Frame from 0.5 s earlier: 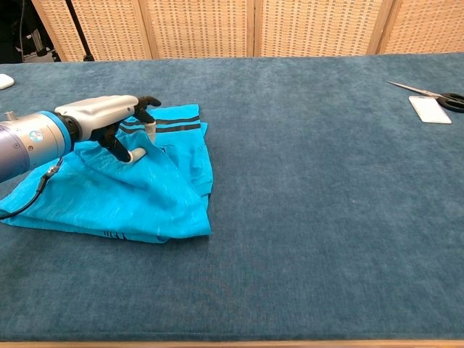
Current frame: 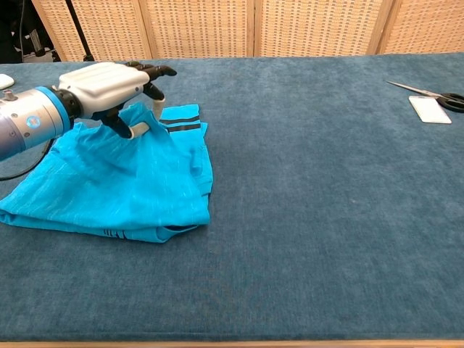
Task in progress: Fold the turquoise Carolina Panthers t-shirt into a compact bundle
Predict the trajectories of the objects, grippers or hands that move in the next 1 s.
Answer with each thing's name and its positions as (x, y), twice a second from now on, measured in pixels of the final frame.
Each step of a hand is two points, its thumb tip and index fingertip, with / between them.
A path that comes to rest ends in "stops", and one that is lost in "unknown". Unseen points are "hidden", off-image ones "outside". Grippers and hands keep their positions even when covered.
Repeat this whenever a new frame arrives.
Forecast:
five-fingered robot hand: (147, 126)/(157, 119) (166, 123)/(174, 116) (177, 136)/(209, 100)

